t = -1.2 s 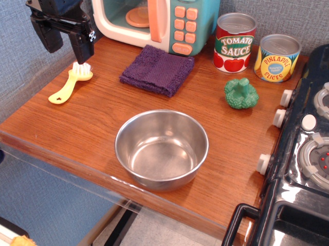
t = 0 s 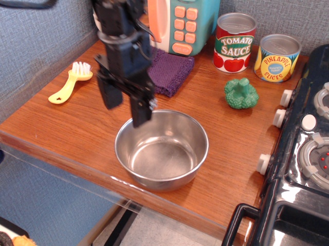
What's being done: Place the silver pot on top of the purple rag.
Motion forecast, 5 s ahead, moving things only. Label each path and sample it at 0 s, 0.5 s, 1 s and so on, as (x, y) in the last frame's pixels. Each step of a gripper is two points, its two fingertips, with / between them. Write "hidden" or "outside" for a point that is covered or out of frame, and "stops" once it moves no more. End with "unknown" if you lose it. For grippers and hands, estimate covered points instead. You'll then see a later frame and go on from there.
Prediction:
silver pot: (161, 150) (165, 152) (168, 154) (172, 156) (173, 122) (174, 79) (172, 54) (164, 55) (159, 57) (158, 58) (157, 60)
black robot gripper: (114, 107)/(140, 125) (120, 120)/(138, 133) (127, 133)/(136, 142) (132, 136)/(139, 143) (133, 105)/(140, 112) (134, 67)/(141, 73) (132, 45)/(139, 50) (126, 47)/(132, 50) (121, 51)/(129, 52) (115, 54)/(129, 60) (109, 58)/(130, 67)

